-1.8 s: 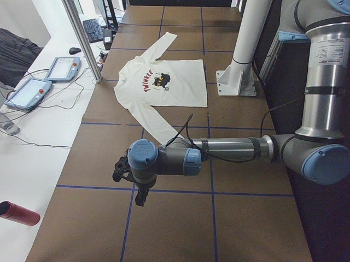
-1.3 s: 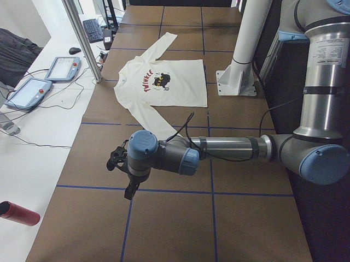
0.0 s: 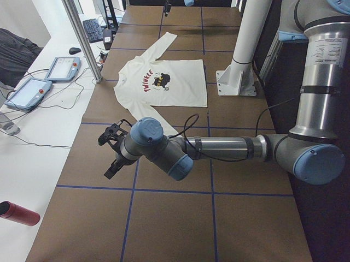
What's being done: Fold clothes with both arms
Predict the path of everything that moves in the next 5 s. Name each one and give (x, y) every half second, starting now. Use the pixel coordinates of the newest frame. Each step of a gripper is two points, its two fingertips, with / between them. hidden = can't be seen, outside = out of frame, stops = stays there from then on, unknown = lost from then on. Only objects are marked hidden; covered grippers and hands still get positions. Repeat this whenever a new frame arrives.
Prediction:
robot's right gripper: (166, 17)/(165, 13) (167, 28)/(166, 24) (168, 32)/(168, 29) (166, 34)/(165, 32) (166, 34)/(166, 32) (167, 34)/(166, 32) (165, 32)/(165, 32) (163, 28)/(163, 28) (152, 27)/(152, 27) (145, 28)/(145, 28) (143, 48)/(143, 48)

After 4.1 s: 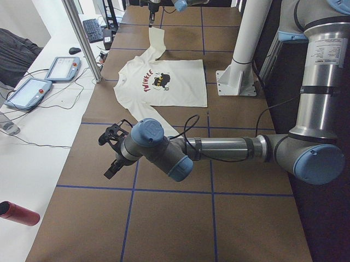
robot's left gripper: (110, 174)/(124, 157) (110, 174)/(124, 158) (110, 176)/(125, 159) (111, 176)/(125, 160) (111, 176)/(125, 160) (111, 176)/(125, 159) (110, 170)/(124, 154) (126, 146)/(138, 133) (154, 135)/(164, 122) (173, 137)/(181, 125) (183, 141)/(189, 130)
robot's right gripper: (150, 27)/(150, 27) (144, 31)/(144, 31) (143, 54)/(143, 54) (145, 77)/(145, 77) (145, 86)/(145, 86) (145, 88)/(145, 84) (142, 79)/(144, 70) (137, 55)/(139, 47) (143, 35)/(142, 29) (155, 23)/(152, 18) (162, 17)/(158, 12)

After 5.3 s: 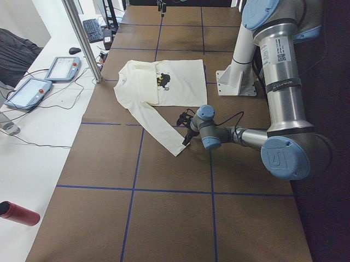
cream long-sleeved shirt: (158, 91) (158, 91) (158, 90) (157, 89) (157, 88) (157, 86) (158, 85) stops
robot's left gripper: (184, 144)/(190, 134) (186, 147)/(190, 140) (187, 146)/(188, 144) (179, 141)/(179, 141) (148, 121)/(148, 120) (133, 88)/(133, 88) (126, 57)/(127, 57) (136, 49)/(137, 49) (146, 55)/(147, 54) (146, 55)/(151, 48) (144, 60)/(150, 52)
robot's right gripper: (162, 17)/(159, 12) (162, 17)/(159, 12) (162, 17)/(159, 11) (164, 17)/(161, 12) (168, 17)/(165, 12) (171, 11)/(169, 6) (173, 9)/(171, 4) (173, 8)/(171, 2) (173, 8)/(171, 2) (171, 8)/(168, 2) (166, 13)/(164, 9)

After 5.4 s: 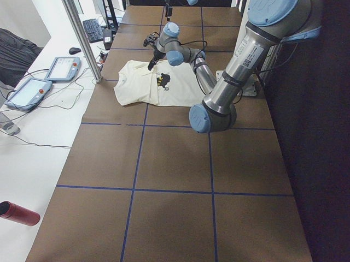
robot's left gripper: (150, 70)/(156, 61) (166, 82)/(170, 71) (187, 93)/(187, 83) (201, 105)/(199, 97) (203, 108)/(201, 101) (205, 108)/(203, 102) (205, 107)/(204, 103) (204, 105)/(204, 105) (203, 100)/(203, 100) (202, 96)/(202, 96) (202, 95)/(202, 95)
robot's right gripper: (168, 21)/(166, 17) (181, 32)/(181, 28) (193, 40)/(195, 37) (197, 43)/(199, 41) (197, 44)/(200, 41) (197, 44)/(200, 41) (197, 44)/(200, 41) (198, 45)/(200, 41) (201, 48)/(203, 45) (202, 55)/(204, 52) (201, 60)/(202, 58)

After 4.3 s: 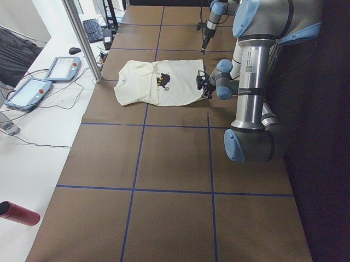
cream long-sleeved shirt: (159, 83) (159, 83) (159, 83) (159, 83) (159, 83) (161, 82) (162, 80) (164, 78) (165, 78) (166, 79) (166, 81)
robot's left gripper: (203, 97)/(203, 97) (202, 95)/(202, 95) (202, 95)/(201, 95) (202, 95)/(201, 95) (202, 95)/(201, 95) (202, 96)/(201, 95) (202, 96)/(201, 96) (204, 88)/(204, 88) (217, 71)/(216, 70) (201, 68)/(201, 67) (174, 74)/(174, 74)
robot's right gripper: (202, 52)/(204, 49) (202, 59)/(203, 56) (200, 61)/(202, 58) (199, 61)/(200, 58) (199, 61)/(200, 59) (199, 61)/(200, 59) (199, 59)/(199, 59) (200, 51)/(200, 51) (207, 33)/(207, 33) (197, 28)/(197, 28) (175, 33)/(175, 33)

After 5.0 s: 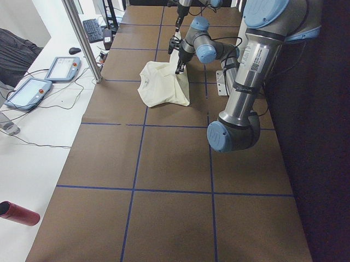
robot's left gripper: (176, 74)/(176, 74) (153, 86)/(153, 86) (144, 101)/(144, 101) (143, 104)/(143, 104) (142, 103)/(142, 103) (144, 99)/(146, 93) (160, 104)/(163, 93) (175, 107)/(176, 101) (179, 107)/(180, 101) (181, 107)/(182, 101) (182, 107)/(183, 102)
robot's right gripper: (176, 32)/(176, 32) (157, 46)/(157, 46) (149, 55)/(149, 55) (148, 55)/(148, 55) (148, 55)/(148, 55) (146, 56)/(148, 50) stops

